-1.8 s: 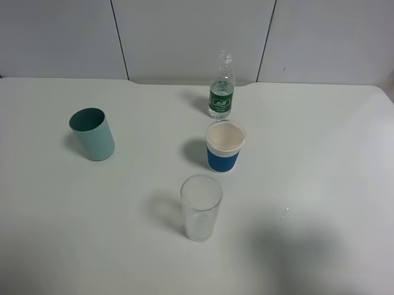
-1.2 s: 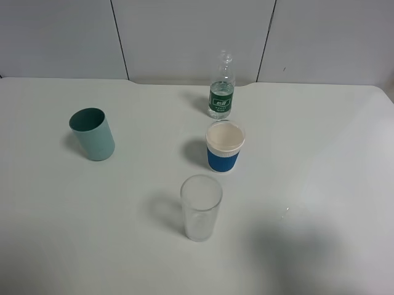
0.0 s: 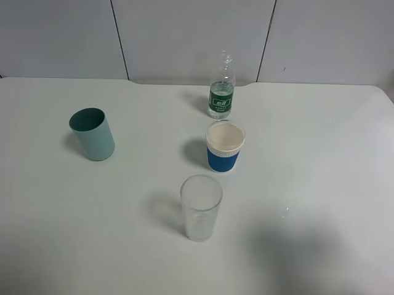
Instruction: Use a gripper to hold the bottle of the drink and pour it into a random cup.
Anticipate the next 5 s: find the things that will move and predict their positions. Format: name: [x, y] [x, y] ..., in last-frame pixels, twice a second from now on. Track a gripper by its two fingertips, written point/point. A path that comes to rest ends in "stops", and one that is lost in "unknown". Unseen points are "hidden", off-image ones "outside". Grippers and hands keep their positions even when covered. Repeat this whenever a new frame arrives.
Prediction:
black robot gripper: outside outside outside outside outside outside [377, 109]/[378, 102] [358, 108]/[359, 101] [324, 118]/[326, 112] [300, 117]/[302, 112] [283, 108]/[286, 103]

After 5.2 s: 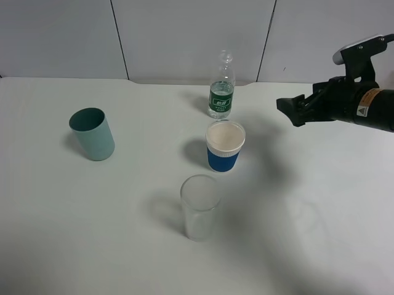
clear plastic bottle with green label: [222, 87] [222, 87] [222, 87] [222, 87] [222, 87] [222, 87] [222, 87] [222, 87] [221, 87] [216, 86] [212, 87]
black robot gripper: [277, 105]/[280, 101] [265, 105]/[295, 85] [255, 101]/[282, 81] [251, 99]/[275, 81] [246, 102]/[269, 85] [233, 98]/[254, 79] [220, 97]/[241, 78] [207, 100]/[229, 81] [195, 102]/[218, 84] [196, 101]/[215, 88] [197, 102]/[212, 90]

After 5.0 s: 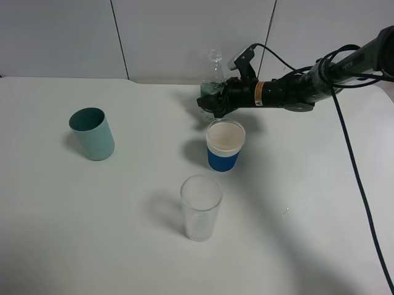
clear plastic bottle with green label: [212, 87] [225, 70] [255, 69] [280, 63] [294, 60] [296, 63] [283, 71] [279, 77] [276, 86] [273, 95] [273, 98]
black robot gripper: [197, 102]/[212, 90] [208, 86]/[224, 74] [236, 88]/[254, 77] [260, 84]/[280, 72] [276, 83]/[295, 69] [280, 87]/[299, 70] [271, 94]/[292, 69] [269, 98]/[288, 70] [271, 104]/[286, 74] [272, 115]/[283, 83] [275, 117]/[282, 85]

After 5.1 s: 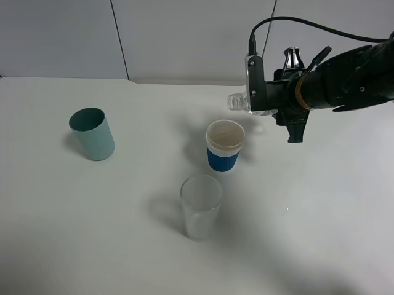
clear plastic bottle with green label: [273, 99] [276, 97] [277, 97] [277, 96] [275, 96] [274, 95] [274, 91] [274, 92] [275, 91] stops
black robot gripper: [276, 117]/[283, 85] [280, 115]/[284, 83] [281, 114]/[284, 82] [283, 114]/[283, 81] [283, 113]/[281, 81] [282, 111]/[280, 79] [281, 108]/[279, 74] [282, 108]/[279, 74] [283, 108]/[280, 74] [285, 106]/[281, 73] [286, 106]/[281, 73]

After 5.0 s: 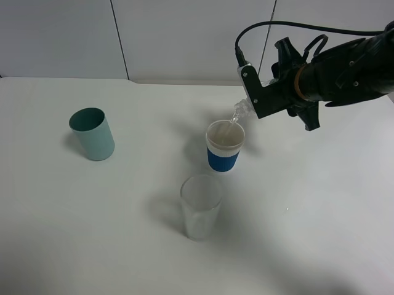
clear plastic bottle with green label: [277, 90] [273, 88] [273, 88] [272, 87] [270, 86] [270, 85] [270, 84] [269, 82] [262, 81] [259, 79] [262, 77]
black robot gripper: [286, 106]/[281, 73] [283, 104]/[278, 71] [283, 104]/[277, 70] [284, 102]/[276, 69] [283, 102]/[273, 69] [283, 100]/[272, 67] [284, 98]/[272, 66] [284, 95]/[270, 64] [278, 92]/[262, 63] [275, 90]/[259, 62] [278, 87]/[261, 60]

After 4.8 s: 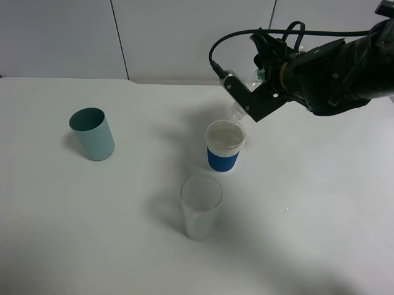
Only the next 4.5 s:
clear plastic bottle with green label: [262, 77] [262, 78] [259, 80] [257, 79] [259, 66] [261, 53] [281, 37] [291, 32] [275, 59] [269, 76]
black robot gripper: [278, 87]/[262, 60] [278, 87]/[261, 60] [275, 88]/[256, 63] [271, 86]/[256, 64] [264, 81]/[265, 56] [256, 76]/[274, 48] [264, 58]/[286, 39] [265, 51]/[289, 39] [251, 78]/[273, 66] [247, 94]/[267, 83]

